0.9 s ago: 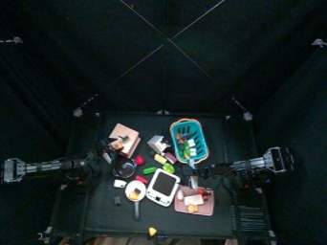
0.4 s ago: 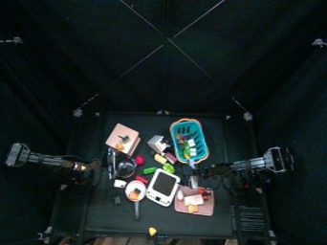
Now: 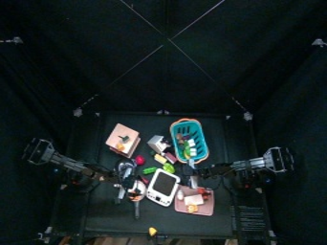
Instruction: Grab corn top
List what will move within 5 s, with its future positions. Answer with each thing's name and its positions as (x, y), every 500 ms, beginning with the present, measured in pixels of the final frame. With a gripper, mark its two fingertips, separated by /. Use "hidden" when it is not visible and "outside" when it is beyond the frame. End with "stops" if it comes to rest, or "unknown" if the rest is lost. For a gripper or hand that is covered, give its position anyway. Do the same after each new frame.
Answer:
left gripper: (136, 195)/(142, 184) (139, 216)/(148, 206) (144, 228)/(153, 218) (146, 234)/(156, 225) (147, 236)/(157, 227) (148, 235)/(157, 227) (149, 235)/(157, 228) (153, 233)/(156, 229) stops

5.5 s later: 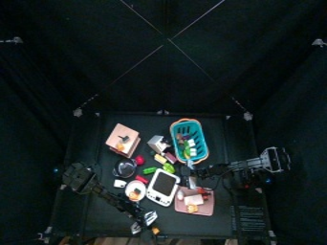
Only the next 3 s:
yellow toy corn top: (155, 231) (152, 228) (150, 227) stops
left gripper: (154, 233)/(157, 229) (151, 230)/(154, 226) (148, 229)/(152, 225) stops

